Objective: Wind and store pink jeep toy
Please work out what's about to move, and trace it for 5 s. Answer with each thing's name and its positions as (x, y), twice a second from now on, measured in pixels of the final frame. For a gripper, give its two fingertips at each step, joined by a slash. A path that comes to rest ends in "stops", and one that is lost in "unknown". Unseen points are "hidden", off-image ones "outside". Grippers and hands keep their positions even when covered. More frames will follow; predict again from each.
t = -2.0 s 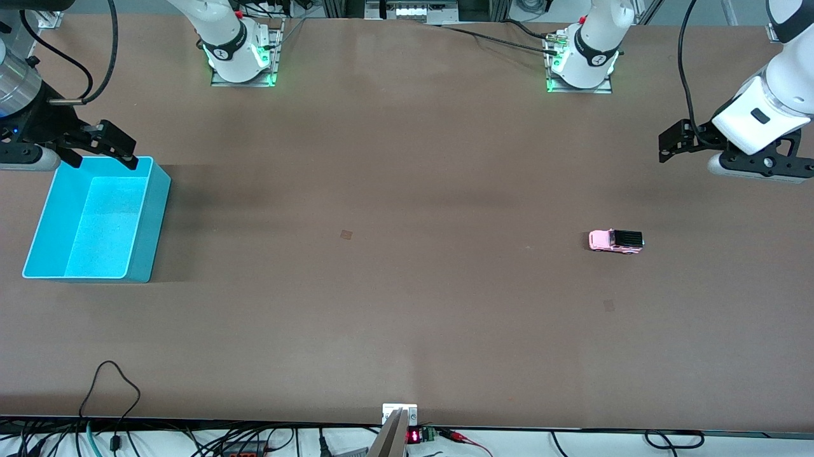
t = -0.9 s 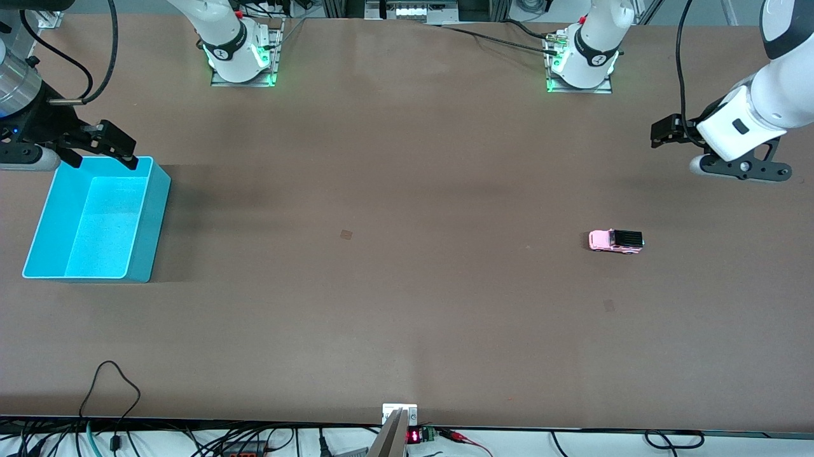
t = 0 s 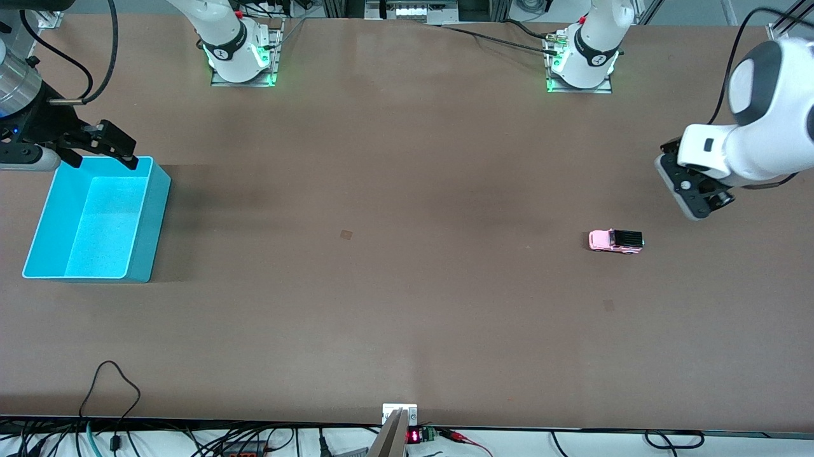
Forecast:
pink toy jeep: (616, 241) (616, 241) (616, 241) (615, 241) (613, 240) (630, 240) (656, 239) (683, 239) (691, 238) (685, 237) (656, 234)
robot's left gripper: (662, 165)/(685, 201) (639, 202)/(649, 237) (627, 221)/(633, 253) (621, 225)/(624, 249) (619, 230)/(621, 247) (626, 230)/(627, 246) (676, 230)/(678, 247) (700, 230)/(702, 246) (702, 230)/(704, 246) (698, 218)/(698, 250) (699, 207)/(699, 242)

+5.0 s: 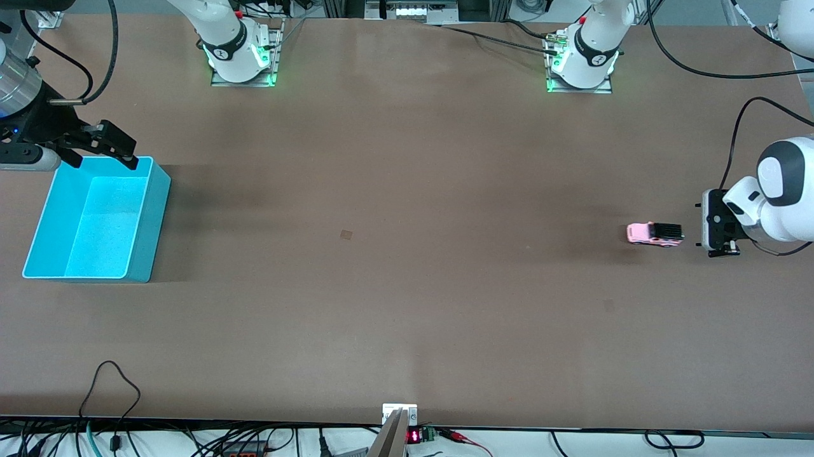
pink toy jeep: (654, 234) (599, 230) (527, 223) (445, 213) (368, 204) (302, 196) (258, 190) (238, 187) (220, 185) stops
robot's left gripper: (699, 207)/(699, 242) (686, 194)/(697, 231) (675, 180)/(702, 211) (666, 186)/(705, 209) (672, 190)/(719, 197) (679, 178)/(729, 180) (679, 172)/(729, 173) (677, 167)/(727, 169) (679, 163)/(730, 166) stops
robot's right gripper: (81, 163)/(132, 164) (81, 163)/(132, 164) (81, 163)/(132, 164) (81, 163)/(132, 164) (80, 163)/(131, 165) (85, 165)/(134, 167) (100, 162)/(149, 154) (119, 170)/(158, 145) (158, 180)/(183, 149) (195, 188)/(213, 159) (210, 195)/(227, 168)

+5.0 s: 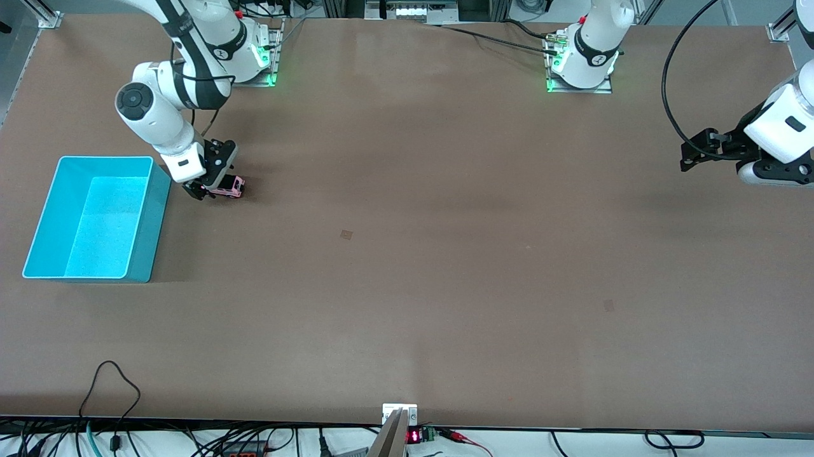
pink toy jeep: (220, 185) (219, 186) (217, 188) (190, 195) (141, 208) (120, 204) (116, 200) (119, 200) stops
robot's right gripper: (211, 195)/(227, 168) (217, 195)/(229, 175) (215, 194)/(225, 179) (185, 199)/(198, 185) (128, 211)/(148, 202) (108, 207)/(128, 205) (101, 201)/(120, 202) (106, 200)/(124, 201) (83, 207)/(117, 209) (67, 216)/(107, 213) (60, 215)/(104, 211)

